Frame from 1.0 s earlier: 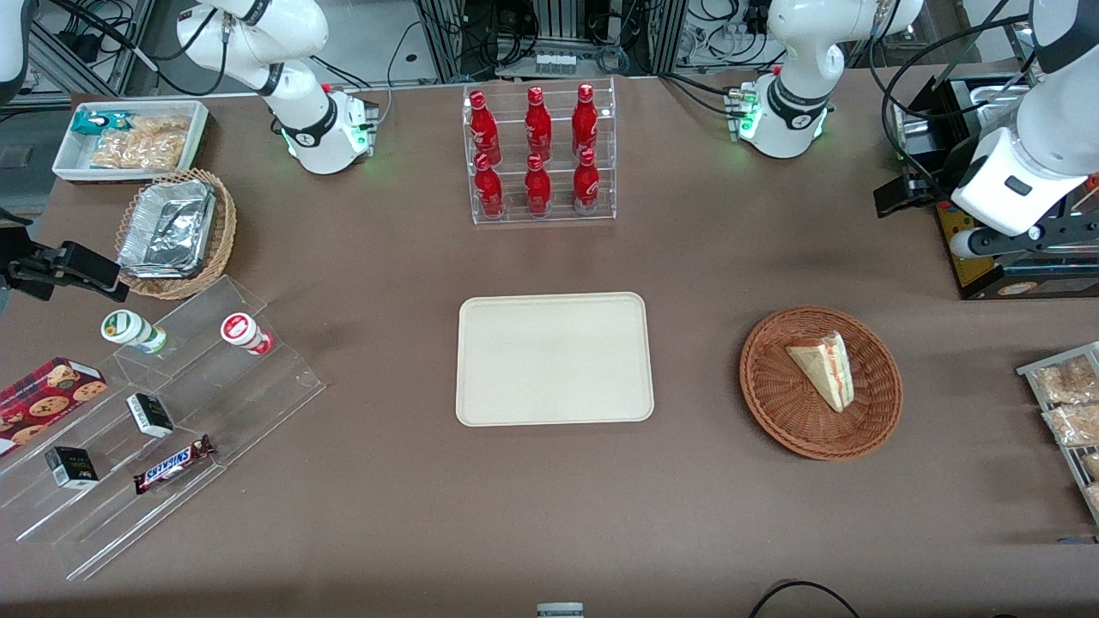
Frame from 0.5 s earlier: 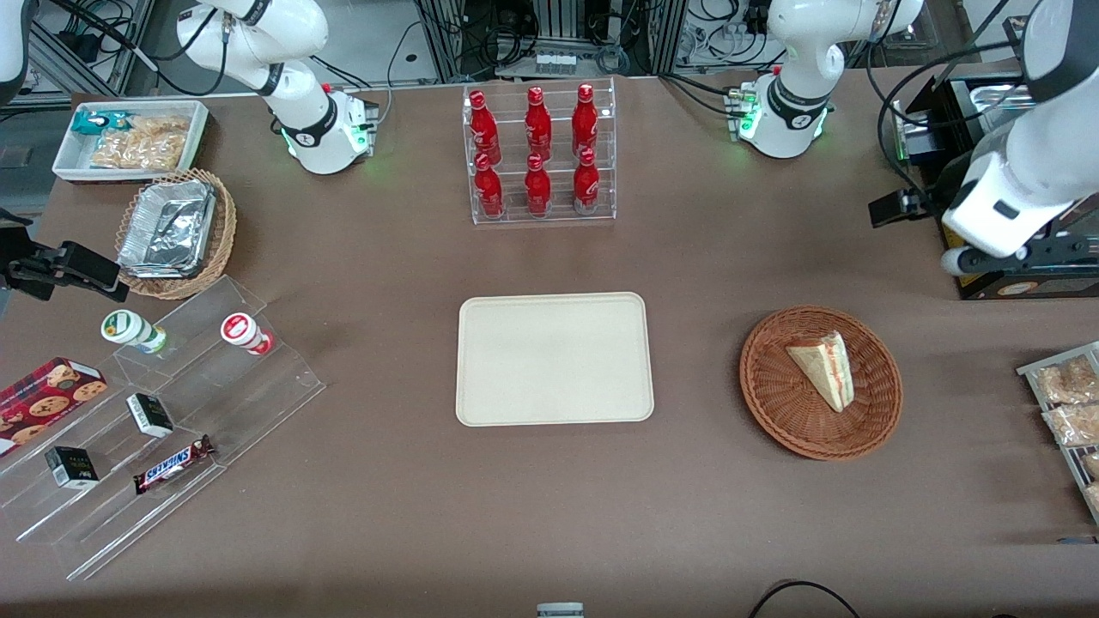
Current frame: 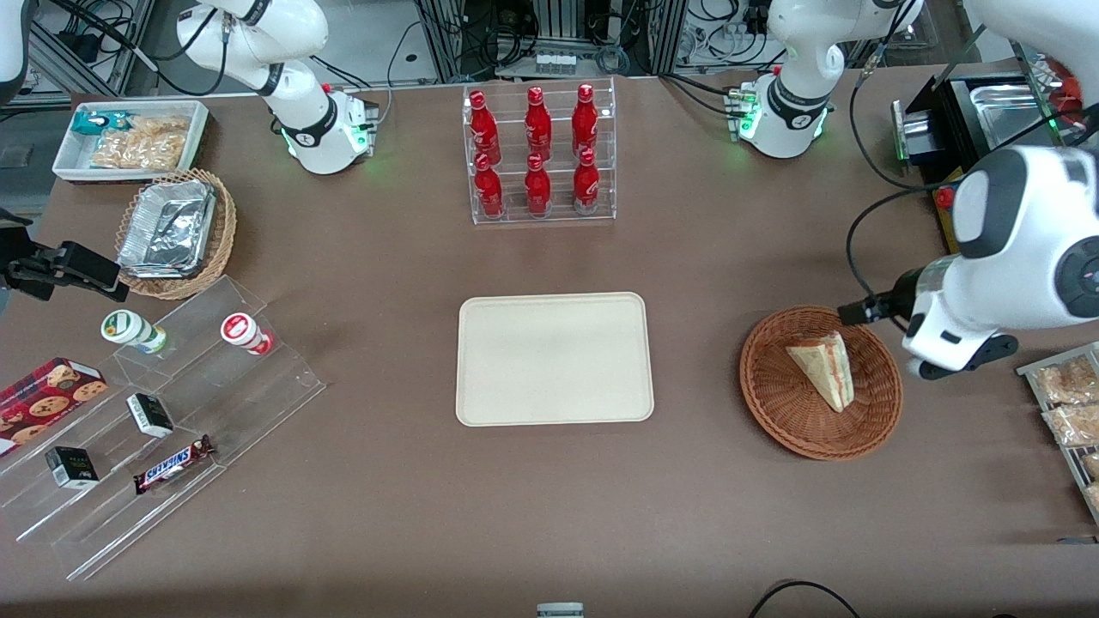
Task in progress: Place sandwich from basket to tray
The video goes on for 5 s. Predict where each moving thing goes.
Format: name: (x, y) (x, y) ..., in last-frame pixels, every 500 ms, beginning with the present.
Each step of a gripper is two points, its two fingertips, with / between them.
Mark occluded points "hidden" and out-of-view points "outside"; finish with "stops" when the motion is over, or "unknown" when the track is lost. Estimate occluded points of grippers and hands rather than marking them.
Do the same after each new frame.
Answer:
triangular sandwich: (826, 367) (826, 369) (826, 371) (825, 371) (786, 369) (661, 359) (580, 351) (551, 348) (549, 348) hidden (551, 347)
gripper: (845, 310)/(899, 293) (808, 350)/(848, 325) (804, 361)/(841, 334) (812, 360)/(826, 348) (790, 350)/(798, 345) (649, 318)/(657, 317) (577, 318)/(584, 317) (551, 323)/(559, 323) (542, 331)/(566, 328) (552, 352)/(600, 343) (667, 341)/(726, 324)

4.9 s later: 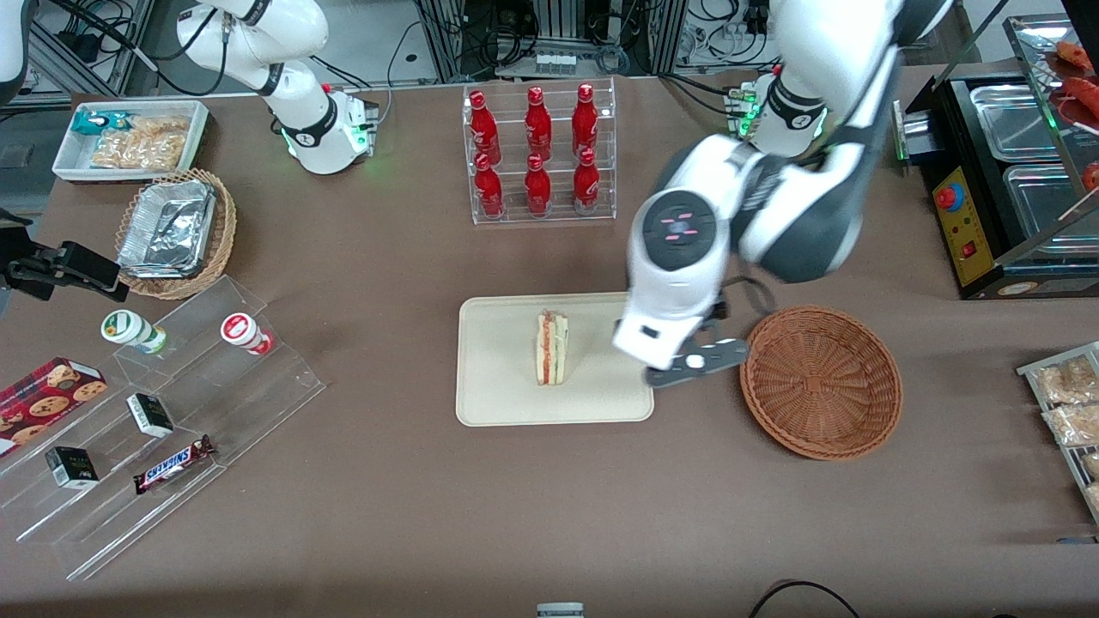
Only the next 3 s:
gripper: (645, 345)/(702, 327) (827, 306)/(894, 298) (887, 218)/(957, 206) (879, 205)/(948, 193) (893, 210)/(961, 198) (898, 208)/(968, 198) (902, 254)/(972, 245)

